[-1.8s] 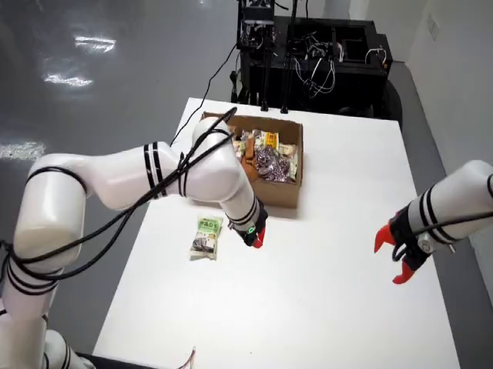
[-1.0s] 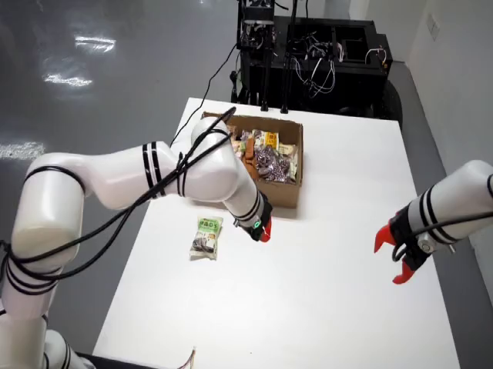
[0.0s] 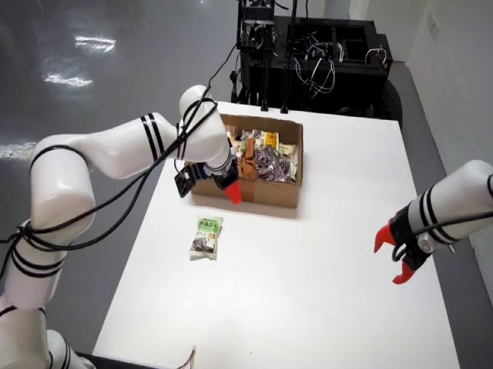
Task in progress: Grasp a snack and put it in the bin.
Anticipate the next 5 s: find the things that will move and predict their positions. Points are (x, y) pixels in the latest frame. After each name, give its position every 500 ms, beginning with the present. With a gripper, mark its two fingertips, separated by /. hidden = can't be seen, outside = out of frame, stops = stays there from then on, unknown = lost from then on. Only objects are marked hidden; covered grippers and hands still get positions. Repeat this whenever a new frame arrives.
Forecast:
left gripper: (236, 204)/(236, 199) (229, 213)/(226, 207) (221, 221)/(216, 214) (214, 228)/(205, 216) (213, 237)/(199, 221) (213, 240)/(197, 223) (212, 238)/(195, 222) (212, 236)/(193, 222) (211, 236)/(191, 222) (214, 240)/(194, 226) (217, 245)/(201, 232)

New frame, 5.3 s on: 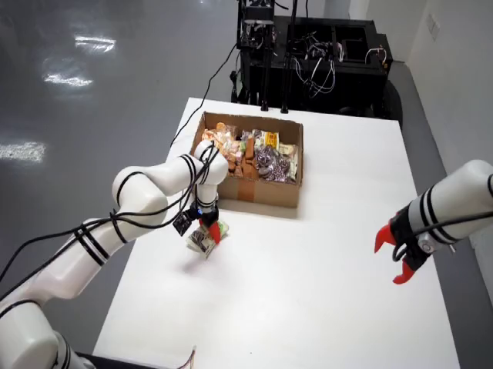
green and white snack packet: (207, 238) (208, 230) (210, 216) (207, 192) (212, 165) (220, 136) (231, 137) (242, 161) stops
left gripper: (217, 244)/(206, 233) (216, 234)/(212, 228) (217, 222)/(213, 216) (214, 198)/(210, 193) (218, 173)/(215, 168) (225, 147)/(222, 142) (231, 135)/(225, 129) (239, 136)/(229, 129) (242, 129)/(234, 124) (249, 145)/(248, 140) (263, 185)/(268, 182)

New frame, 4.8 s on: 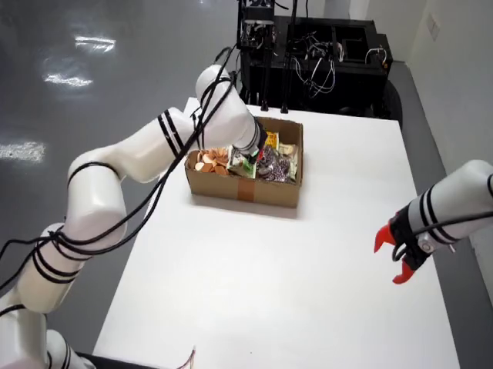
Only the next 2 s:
left gripper: (255, 162)/(260, 159) (273, 214)/(277, 210) (280, 235)/(283, 230) stops

